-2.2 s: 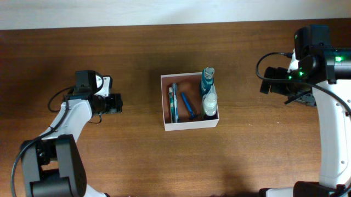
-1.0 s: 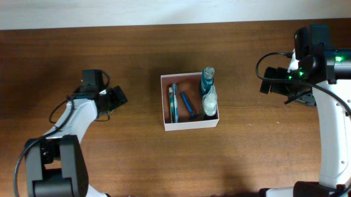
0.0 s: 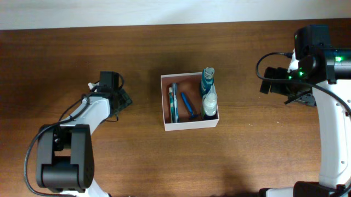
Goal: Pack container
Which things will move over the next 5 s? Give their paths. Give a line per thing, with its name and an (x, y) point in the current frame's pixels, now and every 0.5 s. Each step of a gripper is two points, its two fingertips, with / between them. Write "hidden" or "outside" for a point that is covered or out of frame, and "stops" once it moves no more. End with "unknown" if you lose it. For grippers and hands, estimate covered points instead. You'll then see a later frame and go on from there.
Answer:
green and white packet: hidden hidden hidden hidden (120, 90) (152, 77) (173, 77) hidden hidden hidden hidden
robot's left gripper: (103, 114)/(123, 101) (99, 117)/(115, 106) (95, 112)/(116, 103) (101, 107)/(108, 104) (109, 94)/(119, 90) (150, 81)/(162, 81) (173, 92)/(185, 91) (174, 100)/(186, 100) (171, 105)/(182, 104) stops

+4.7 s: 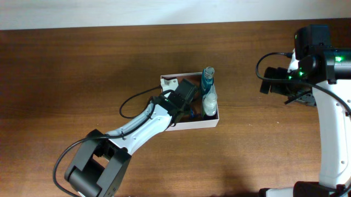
blue razor: (188, 106) (188, 106) (199, 107) stops
robot's left gripper: (170, 105)/(181, 102) (170, 104)/(181, 102) (170, 104)/(182, 101) (176, 92)/(188, 90) (117, 84)/(143, 74) (97, 90)/(122, 78) stops
robot's right gripper: (264, 89)/(296, 98) (264, 89)/(296, 98) (264, 89)/(296, 98) (264, 89)/(296, 98) (264, 89)/(296, 98) (264, 89)/(296, 98) (264, 89)/(296, 98) (265, 89)/(297, 98) (291, 110)/(330, 122) (291, 162)/(329, 172) (293, 142)/(328, 150)

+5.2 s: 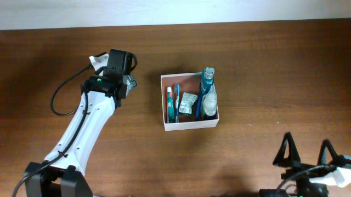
robot's left gripper: (97, 90)/(122, 78) (97, 90)/(122, 78) (97, 90)/(122, 78) (97, 90)/(122, 78) (97, 90)/(122, 78) (97, 90)/(122, 78) (97, 90)/(122, 78) (97, 90)/(122, 78) (88, 85)/(115, 70) (54, 93)/(83, 71) outside/(24, 127)
robot's right gripper: (288, 132)/(322, 140) (281, 114)/(312, 120) (271, 110)/(299, 115) (263, 112)/(291, 117) (253, 119)/(283, 119) stops

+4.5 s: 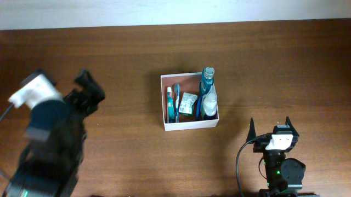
robot's left gripper: (54, 93)/(83, 71) outside/(24, 127) outside/(22, 154) (16, 196)/(43, 173) (41, 178)/(65, 156) (55, 146)/(76, 128) (72, 129)/(91, 118) (69, 137)/(89, 122) stops

